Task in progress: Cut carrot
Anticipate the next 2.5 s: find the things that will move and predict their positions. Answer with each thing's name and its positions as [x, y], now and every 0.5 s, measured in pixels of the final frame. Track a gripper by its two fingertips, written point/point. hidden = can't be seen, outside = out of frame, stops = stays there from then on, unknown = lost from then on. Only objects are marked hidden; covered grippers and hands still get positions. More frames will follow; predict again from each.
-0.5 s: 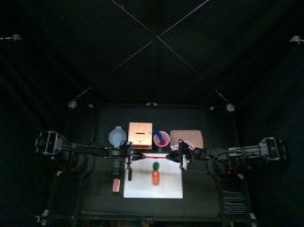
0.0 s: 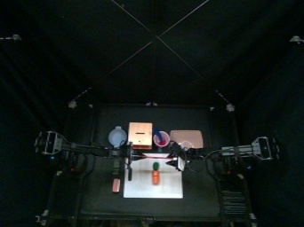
red knife: [156, 157] [156, 157] [156, 157] [157, 159] [160, 172] [160, 175]
robot's left gripper: [146, 155]/[145, 159] [146, 155]/[145, 159] [146, 155]/[145, 159] [147, 158]/[146, 161] [150, 171]/[149, 175] [150, 174]/[149, 178]
robot's right gripper: [166, 166]/[167, 157] [166, 162]/[167, 153] [167, 160]/[168, 154] [168, 163]/[168, 161] [172, 176]/[172, 175] [172, 179]/[172, 177]

